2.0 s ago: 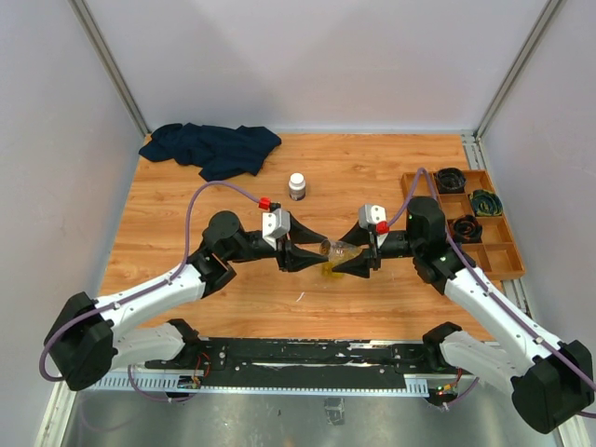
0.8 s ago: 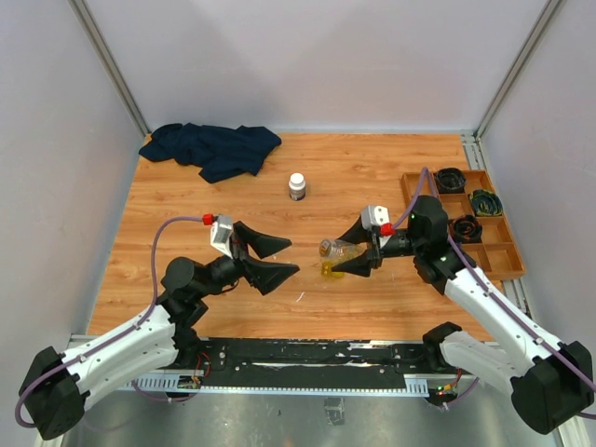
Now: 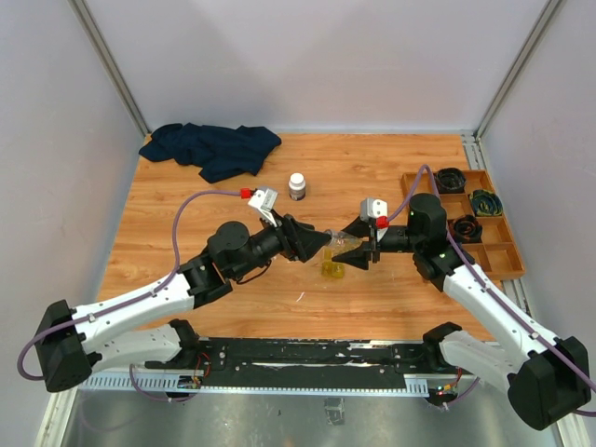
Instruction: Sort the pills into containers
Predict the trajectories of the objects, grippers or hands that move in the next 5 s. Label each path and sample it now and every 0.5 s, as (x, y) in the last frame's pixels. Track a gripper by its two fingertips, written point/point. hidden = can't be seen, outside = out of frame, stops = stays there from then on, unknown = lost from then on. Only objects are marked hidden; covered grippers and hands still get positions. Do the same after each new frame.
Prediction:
robot's left gripper: (314, 227)/(330, 233) (323, 233)/(335, 239) (326, 236)/(336, 241) (327, 238)/(334, 250) (327, 241)/(332, 255) (328, 240)/(334, 255) (315, 235)/(327, 267) (311, 234)/(324, 249) (318, 236)/(332, 245) (326, 237)/(334, 242) (326, 237)/(334, 242)

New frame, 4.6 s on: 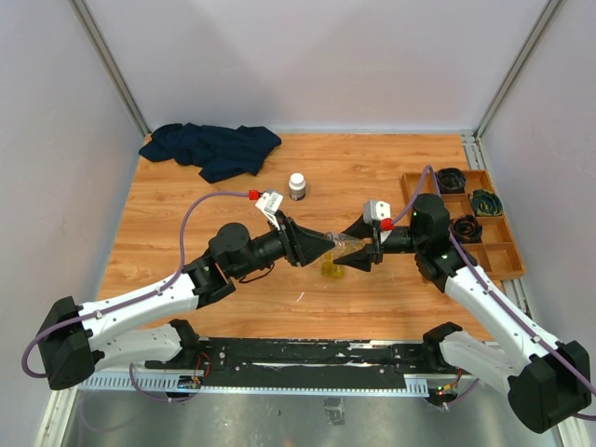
robot's left gripper: (327, 237)/(334, 242) (326, 235)/(334, 241) (327, 235)/(336, 241) (331, 236)/(338, 246) (331, 236)/(337, 250) (335, 236)/(338, 252) (336, 237)/(338, 254) (329, 239)/(335, 265) (307, 232)/(319, 258) (318, 229)/(332, 239) (327, 228)/(339, 236)

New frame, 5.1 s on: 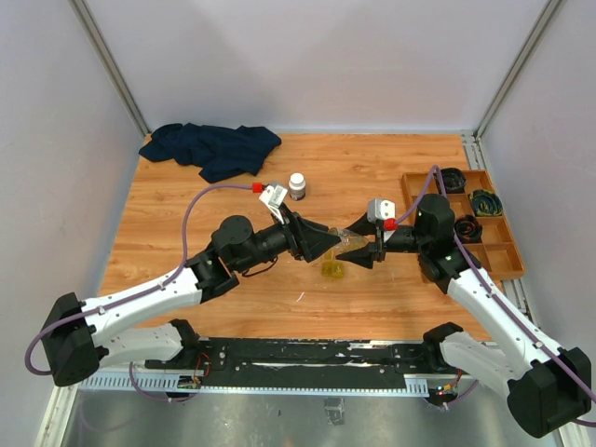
robot's left gripper: (328, 228)/(340, 236) (331, 230)/(340, 235) (333, 228)/(342, 234) (333, 231)/(340, 243) (337, 231)/(340, 247) (324, 219)/(335, 253) (313, 225)/(327, 241) (321, 224)/(338, 233) (330, 225)/(342, 231) (333, 229)/(342, 235) (335, 231)/(343, 240)

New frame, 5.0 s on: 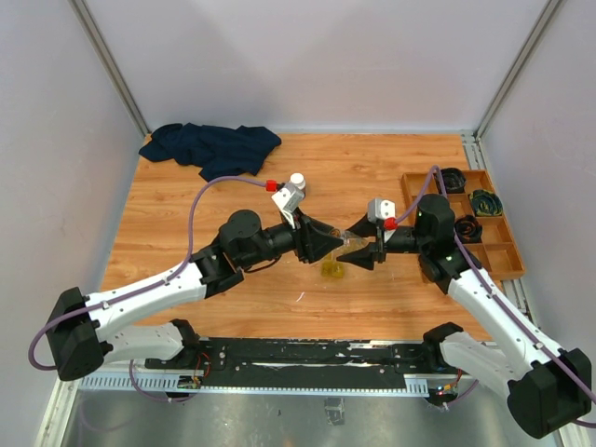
robot's left gripper: (335, 232)/(343, 241) (336, 235)/(339, 251) (319, 212)/(331, 248) (315, 233)/(326, 251) (324, 230)/(340, 240) (333, 231)/(344, 238) (334, 234)/(342, 246) (339, 234)/(340, 252) (331, 216)/(338, 252) (311, 227)/(323, 247) (313, 227)/(332, 240)

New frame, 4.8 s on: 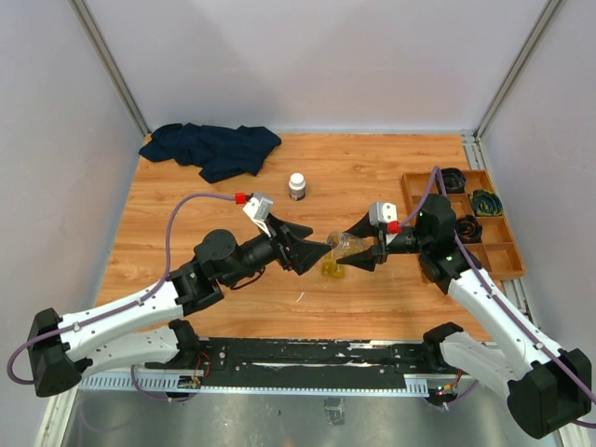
robot's left gripper: (312, 230)/(330, 244) (322, 229)/(342, 241) (332, 235)/(342, 241) (336, 236)/(343, 248) (337, 235)/(338, 251) (315, 214)/(325, 245) (317, 230)/(337, 247) (324, 233)/(344, 246) (328, 231)/(345, 242) (333, 233)/(345, 240) (333, 234)/(340, 245)

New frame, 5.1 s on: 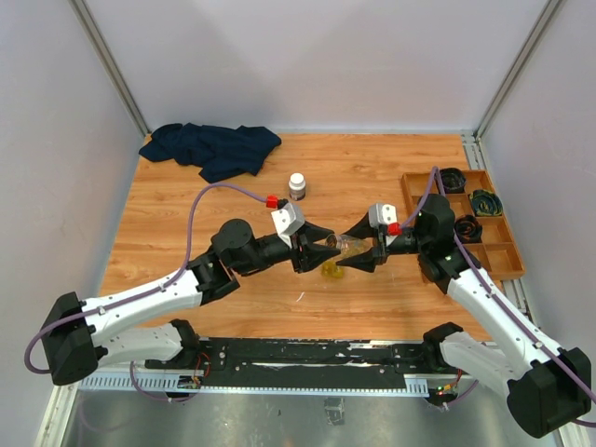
robot's left gripper: (334, 235)/(340, 249) (340, 234)/(340, 250) (334, 226)/(336, 260) (320, 227)/(327, 250) (324, 225)/(342, 242) (333, 234)/(342, 241) (336, 237)/(341, 252) (334, 222)/(337, 257) (313, 216)/(324, 242) (315, 225)/(335, 240) (326, 228)/(341, 239)

